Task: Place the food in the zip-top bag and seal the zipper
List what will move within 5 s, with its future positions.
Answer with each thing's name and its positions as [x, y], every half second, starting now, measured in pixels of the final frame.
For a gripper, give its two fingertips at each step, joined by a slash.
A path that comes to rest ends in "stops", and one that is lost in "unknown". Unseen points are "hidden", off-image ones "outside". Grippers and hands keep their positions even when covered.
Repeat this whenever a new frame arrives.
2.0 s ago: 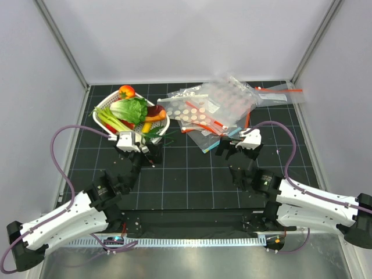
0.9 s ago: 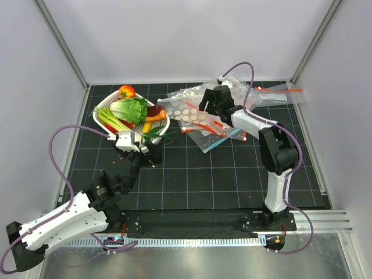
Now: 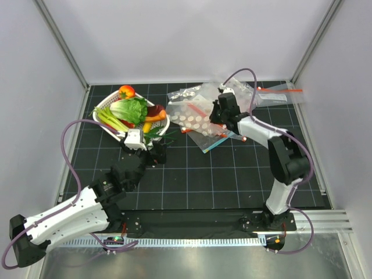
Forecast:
clear polka-dot zip-top bag: [192, 118] [188, 131] [189, 132] [189, 132] [189, 132] [188, 133] [185, 136] [185, 151] stops
robot's left gripper: [144, 142]/[165, 143] [144, 142]/[165, 143] [145, 142]/[166, 144] [146, 142]/[167, 144] [146, 142]/[167, 144] [146, 142]/[167, 144] [146, 142]/[168, 144] [147, 144]/[168, 143] [152, 142]/[168, 140] [158, 142]/[175, 141] [166, 144]/[175, 143]
robot's right gripper: [210, 118]/[210, 118] [193, 140]/[211, 137] [198, 116]/[210, 116] [191, 122]/[205, 120] [191, 122]/[205, 117] [192, 125]/[197, 122] [193, 130]/[193, 130] [180, 153]/[180, 153] [184, 152]/[185, 152] [181, 153]/[181, 153] [178, 156]/[178, 156]

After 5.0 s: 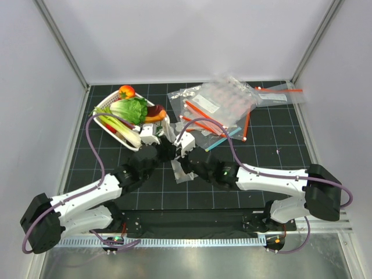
clear polka-dot zip-top bag: [185, 149] [187, 149] [187, 150] [187, 150] [188, 150] [197, 148] [204, 147] [207, 145] [208, 146] [208, 145] [206, 148]
robot's left gripper: [166, 144]/[175, 143] [171, 143]/[171, 143] [172, 144]/[172, 144] [172, 144]/[172, 144] [173, 145]/[173, 145] [178, 144]/[178, 144] [182, 145]/[183, 145] [177, 145]/[190, 147] [184, 146]/[187, 146] stops
robot's right gripper: [178, 156]/[178, 156] [176, 157]/[183, 151] [179, 154]/[186, 149] [176, 156]/[185, 150] [180, 153]/[184, 150] [203, 139]/[204, 139] [222, 131]/[223, 131] [214, 135]/[215, 135] [216, 133]/[218, 133] [221, 130]/[228, 129] [214, 136]/[214, 136]

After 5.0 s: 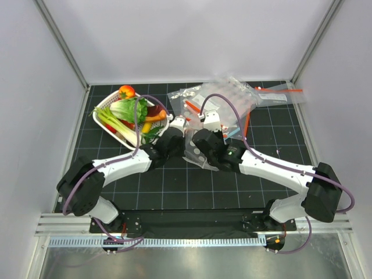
robot's left gripper: [184, 147]/[184, 147] [175, 143]/[190, 146] [161, 138]/[180, 139] [132, 142]/[149, 134] [127, 144]/[143, 135] [138, 143]/[152, 132] [141, 147]/[149, 134] [146, 142]/[152, 129] [149, 137]/[152, 129] [146, 128]/[147, 128] [145, 133]/[145, 133]

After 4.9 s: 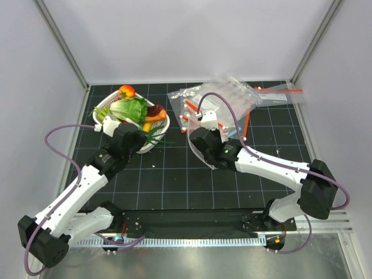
clear polka-dot zip-top bag: [208, 145] [207, 146] [207, 146] [208, 147] [209, 148] [210, 149] [210, 149] [210, 148] [212, 148] [214, 148] [217, 148]
green onion: [149, 134] [162, 132] [164, 124] [174, 127] [183, 130] [190, 132] [188, 132] [189, 132] [197, 136] [205, 140] [211, 145]
robot's left gripper: [144, 133]/[145, 133] [159, 134]/[160, 134] [159, 130]/[159, 130] [171, 136]/[171, 137] [177, 137]/[177, 137] [184, 141]/[184, 142] [181, 141]/[182, 141] [182, 142]/[183, 142] [193, 147]/[193, 148] [200, 149]/[201, 150] [203, 155]/[203, 155]
robot's right gripper: [211, 135]/[211, 135] [208, 137]/[208, 137] [207, 138]/[207, 138] [201, 141]/[201, 141] [199, 142]/[200, 141] [207, 140]/[207, 140] [212, 137]/[212, 137] [217, 134]/[217, 134] [222, 133]/[222, 133] stops

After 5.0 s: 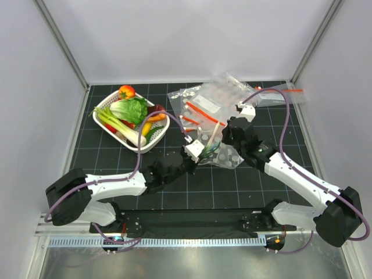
clear polka-dot zip-top bag: [217, 148] [219, 150] [219, 150] [218, 149] [212, 147] [208, 145] [208, 150] [207, 154] [197, 151] [186, 147] [187, 151]
green onion: [212, 145] [214, 152] [213, 156] [210, 157] [208, 158] hidden hidden [201, 174] [195, 173] [189, 171] [191, 169]
robot's left gripper: [202, 156]/[203, 156] [205, 162]/[205, 163] [202, 165]/[203, 166] [200, 163]/[201, 164] [197, 159]/[198, 159] [192, 161]/[194, 164] [193, 165]/[193, 165] [199, 175]/[199, 176] [198, 173]/[198, 174] [196, 170]/[196, 170] [196, 162]/[198, 179]
robot's right gripper: [224, 131]/[225, 131] [228, 132]/[228, 132] [229, 133]/[229, 133] [224, 131]/[224, 131] [198, 144]/[198, 144] [195, 141]/[196, 141] [189, 149]/[190, 149] [192, 155]/[192, 155] [191, 164]/[191, 164] [188, 172]/[188, 172] [186, 165]/[186, 165]

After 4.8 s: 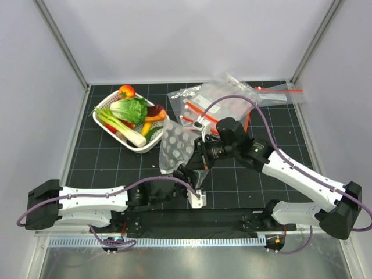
clear polka-dot zip-top bag: [184, 151] [194, 152] [204, 153] [207, 147] [200, 149] [200, 151] [205, 150] [210, 150] [215, 149] stops
green onion: [188, 170] [196, 167] [204, 163] [202, 157] [196, 156] [196, 157] [203, 156] [211, 153] [217, 152] stops
robot's left gripper: [196, 164]/[197, 176] [198, 159]/[203, 182] [181, 145]/[199, 161] [181, 143]/[193, 147] [180, 136]/[180, 136] [188, 141]/[188, 141] [181, 140]/[194, 145] [156, 133]/[176, 133] [142, 132]/[161, 124] [125, 136]/[142, 123] [121, 135]/[137, 121]
robot's right gripper: [186, 168]/[186, 168] [200, 147]/[200, 147] [213, 138]/[213, 138] [223, 133]/[224, 133] [210, 142]/[215, 140] [203, 146]/[214, 142] [218, 139]/[218, 139] [230, 134]/[230, 134] [223, 136]/[223, 136] stops

